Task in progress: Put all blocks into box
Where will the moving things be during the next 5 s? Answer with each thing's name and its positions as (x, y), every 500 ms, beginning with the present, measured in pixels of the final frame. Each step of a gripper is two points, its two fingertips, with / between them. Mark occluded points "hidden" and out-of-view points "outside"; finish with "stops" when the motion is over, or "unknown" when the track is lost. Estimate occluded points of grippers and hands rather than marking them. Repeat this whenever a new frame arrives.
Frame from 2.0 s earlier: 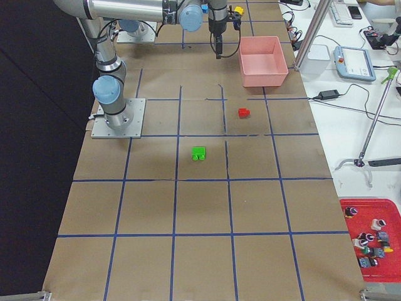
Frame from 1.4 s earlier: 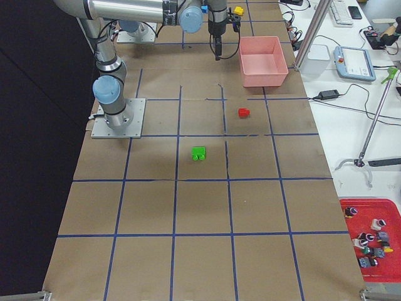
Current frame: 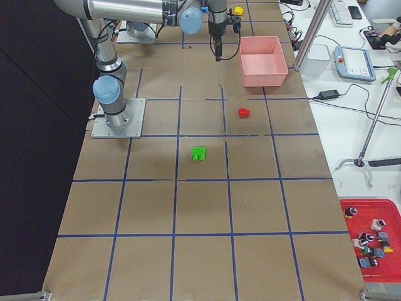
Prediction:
robot's left gripper: outside outside outside outside outside/(204, 3) (209, 5)/(203, 10) (206, 7)/(201, 11) (207, 7)/(202, 11) (207, 9)/(203, 12) (208, 5)/(205, 8) outside
robot's right gripper: (216, 49)/(218, 62) (221, 62)/(223, 76) (219, 88)/(222, 103) (212, 120)/(214, 135) (208, 135)/(209, 151) (207, 138)/(207, 154) (198, 143)/(198, 159) (197, 145)/(197, 161) (197, 146)/(197, 162) stops

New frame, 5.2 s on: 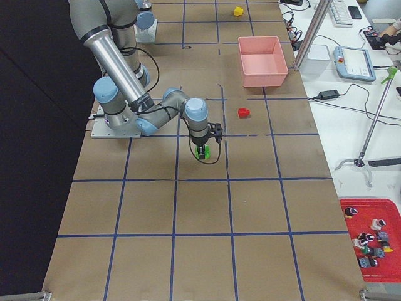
green block: (202, 152) (219, 123) (235, 94) (248, 70) (252, 56) (256, 42) (255, 42) (251, 51) (247, 59) stops
robot's left gripper: outside outside (255, 14)/(258, 19) (257, 38)/(261, 43) (259, 34)/(264, 41) (257, 10)/(261, 18) outside/(255, 1) outside outside outside outside
robot's right gripper: (201, 148)/(202, 158) (220, 125)/(224, 135) (238, 89)/(245, 97) (248, 67)/(256, 73) (256, 51)/(264, 57) (257, 37)/(264, 44) (259, 31)/(267, 38) (259, 28)/(269, 38) (263, 36)/(273, 47) (261, 60)/(268, 74) (244, 90)/(248, 104)

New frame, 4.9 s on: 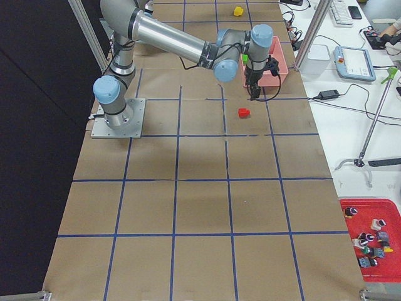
red block: (244, 113) (244, 113) (244, 113) (244, 113) (244, 113) (245, 111) (251, 105) (256, 95) (263, 69) (268, 50) (264, 57)
robot's left gripper: outside outside (247, 7)/(235, 6) (244, 13)/(233, 13) (243, 14)/(232, 13) (244, 13)/(232, 13) (242, 13)/(232, 13) (242, 13)/(234, 13) (245, 5)/(237, 5) outside outside
robot's right gripper: (247, 86)/(252, 100) (240, 102)/(243, 115) (240, 103)/(243, 115) (242, 102)/(245, 114) (239, 105)/(242, 117) (238, 106)/(241, 118) (239, 110)/(240, 115) (251, 95)/(253, 99) (257, 63)/(260, 67) (262, 50)/(265, 53) (259, 45)/(264, 54)

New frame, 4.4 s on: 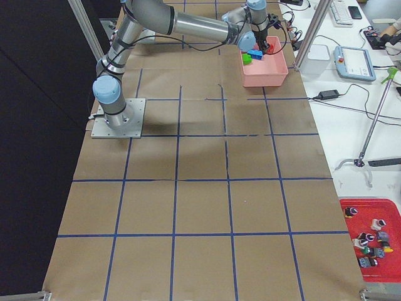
red block: (268, 48) (265, 55) (262, 62) (259, 69) stops
robot's left gripper: outside outside outside/(246, 1) (257, 8)/(253, 12) (260, 20)/(261, 24) (261, 40)/(262, 45) (260, 43)/(262, 49) (259, 21)/(261, 29) outside/(239, 6) outside outside
robot's right gripper: (261, 51)/(264, 55) (260, 46)/(265, 53) (256, 44)/(263, 54) (241, 45)/(246, 58) (221, 35)/(224, 47) (206, 37)/(208, 50) (206, 38)/(208, 51) (206, 39)/(208, 52) (206, 40)/(208, 52) stops

